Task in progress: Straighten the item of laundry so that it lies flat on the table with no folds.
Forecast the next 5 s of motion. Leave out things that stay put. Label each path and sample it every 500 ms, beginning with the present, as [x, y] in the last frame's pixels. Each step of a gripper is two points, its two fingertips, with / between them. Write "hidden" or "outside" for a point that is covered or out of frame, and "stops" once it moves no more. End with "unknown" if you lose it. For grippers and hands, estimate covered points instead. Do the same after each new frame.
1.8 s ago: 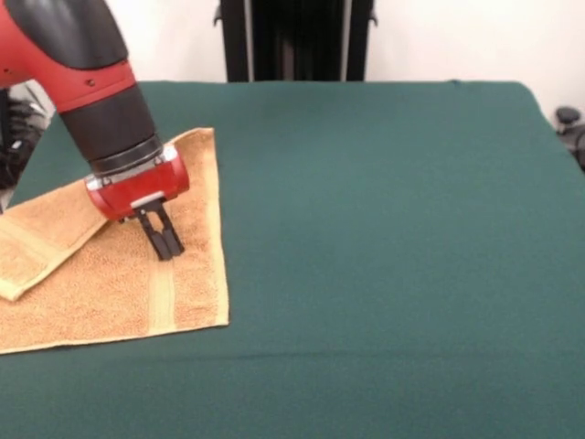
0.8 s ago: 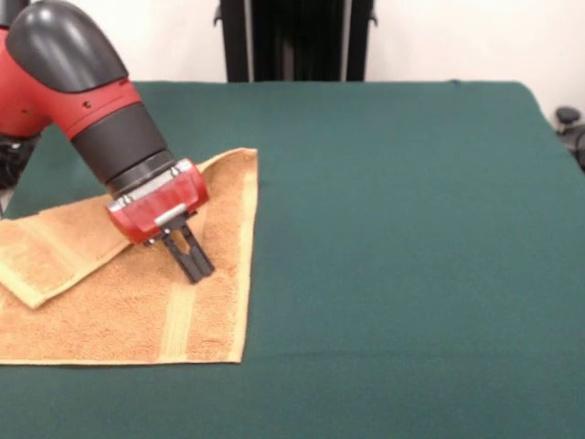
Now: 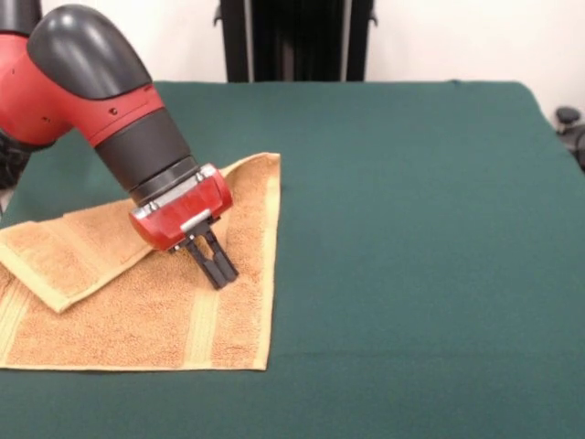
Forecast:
gripper: [233, 281]/[233, 281] [234, 283]/[234, 283] [241, 289]/[241, 289] [245, 282]/[245, 282] [241, 262]/[241, 262] [163, 237]/[163, 237] [58, 216]/[58, 216] outside outside [42, 251]/[42, 251] [111, 241]/[82, 247]

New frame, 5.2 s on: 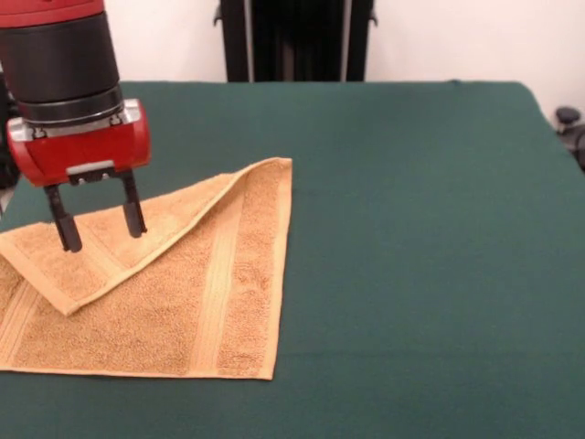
gripper: [131, 237]/[84, 247] [93, 243]/[42, 251] [70, 252]/[18, 260] [101, 268]/[54, 278] [134, 283]/[93, 293] [112, 281]/[72, 289] [111, 281]/[70, 289] [109, 280]/[68, 289] [90, 285]/[82, 287] [85, 288]/[85, 288] [69, 274]/[69, 274]

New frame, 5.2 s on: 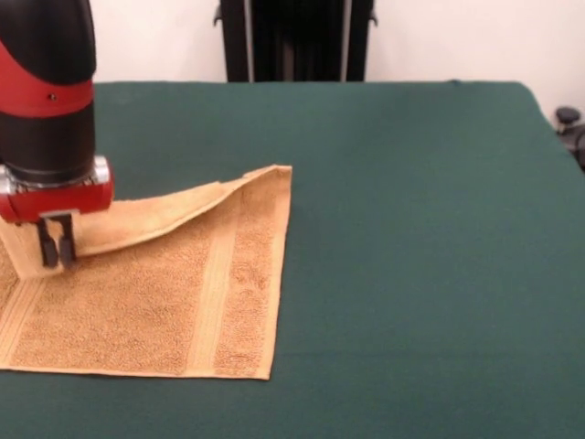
orange towel: [137, 281] [132, 271] [132, 264] [128, 254] [120, 240] [115, 238] [112, 245] [111, 249] [112, 247] [111, 245] [111, 242]
gripper: [57, 259]/[57, 259] [50, 194]/[50, 194] [64, 176]/[64, 176] [58, 150]/[58, 150] [47, 131]/[47, 131] [34, 145]/[34, 145] [7, 179]/[7, 179] [16, 181]/[16, 181] [34, 185]/[34, 185] [41, 169]/[41, 169] [47, 147]/[47, 147]

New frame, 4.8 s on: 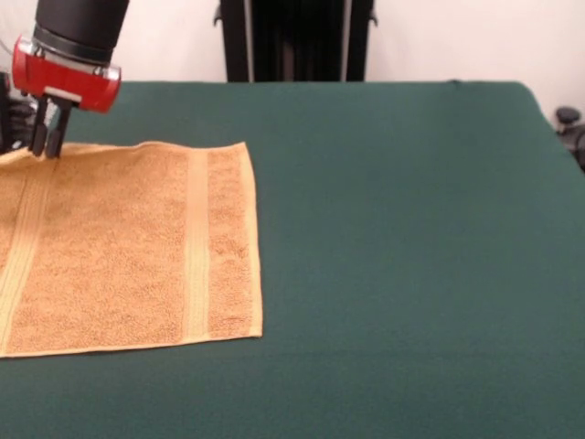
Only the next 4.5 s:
gripper: [46, 153]/[46, 153] [44, 140]/[44, 140] [54, 136]/[54, 136] [51, 131]/[51, 131] [54, 131]/[54, 131] [64, 134]/[64, 134] [82, 130]/[59, 121] [90, 124]/[59, 111] [90, 121]/[59, 108] [67, 113]/[33, 100]

